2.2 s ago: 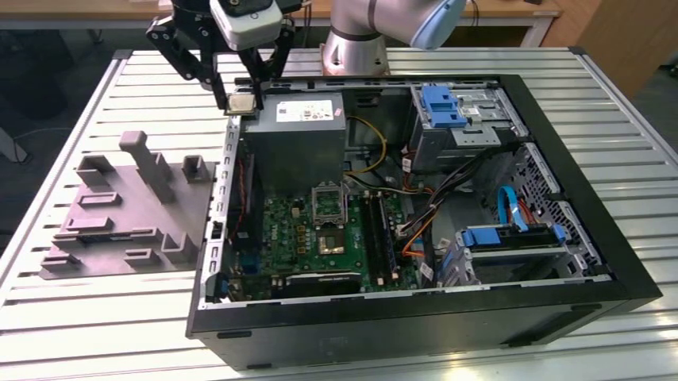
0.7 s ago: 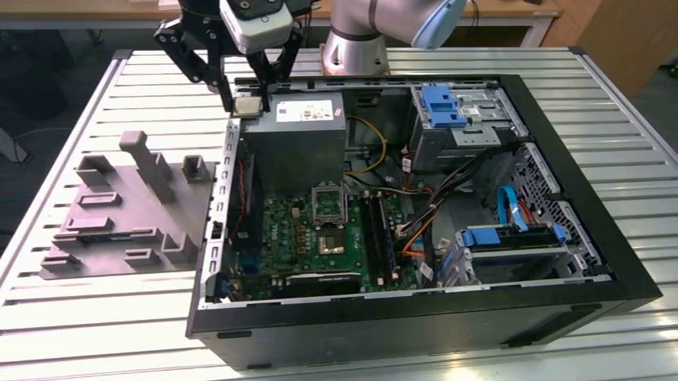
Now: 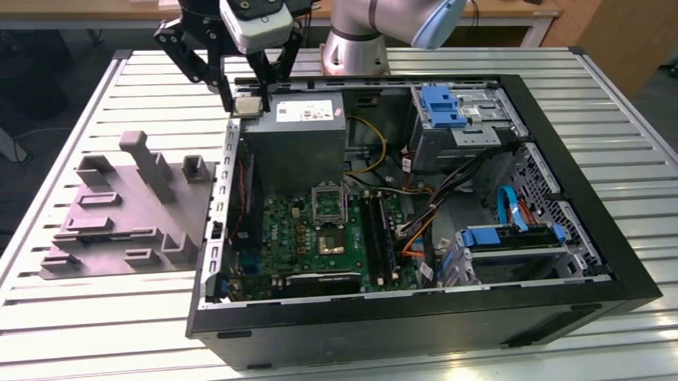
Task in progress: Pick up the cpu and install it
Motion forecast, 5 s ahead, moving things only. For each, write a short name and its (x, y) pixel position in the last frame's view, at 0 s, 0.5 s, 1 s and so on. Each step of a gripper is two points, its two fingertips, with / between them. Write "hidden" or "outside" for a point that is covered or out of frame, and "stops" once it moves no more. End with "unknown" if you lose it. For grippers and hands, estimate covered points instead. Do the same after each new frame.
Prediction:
silver square CPU: (248, 106) (254, 107) (263, 109) (273, 110) (283, 112) (292, 113) (297, 115) (297, 117) (301, 120) (305, 124) (312, 127)
gripper: (266, 110)/(234, 112) (275, 111)/(243, 112) (277, 114)/(245, 115) (284, 116)/(251, 117) (299, 116)/(266, 117) (310, 117)/(278, 118) (315, 117)/(283, 118) (315, 119)/(283, 120) (316, 125)/(283, 126) (322, 129)/(289, 130) (336, 130)/(303, 131)

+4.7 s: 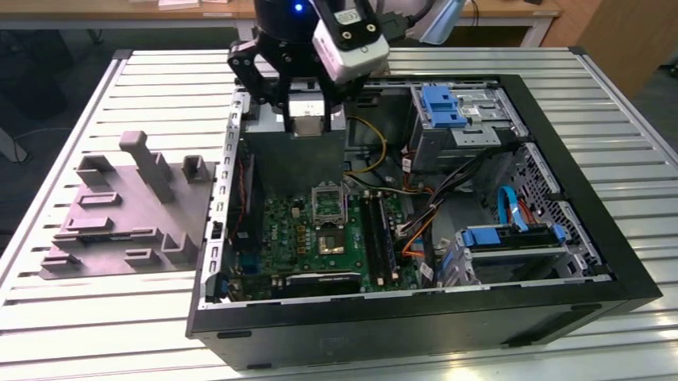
silver square CPU: (307, 126) (315, 128) (323, 130) (324, 132) stops
gripper: (328, 130)/(295, 131) (340, 130)/(308, 131) (343, 132)/(310, 133) (344, 135)/(311, 136) stops

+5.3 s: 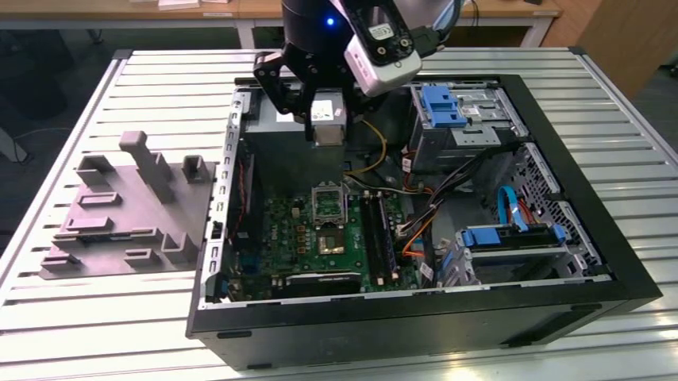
silver square CPU: (328, 134) (329, 139) (329, 142) (329, 145) (329, 148) stops
gripper: (347, 138)/(314, 139) (347, 141)/(314, 142) (347, 145)/(314, 147) (347, 148)/(315, 150) (347, 150)/(315, 151) stops

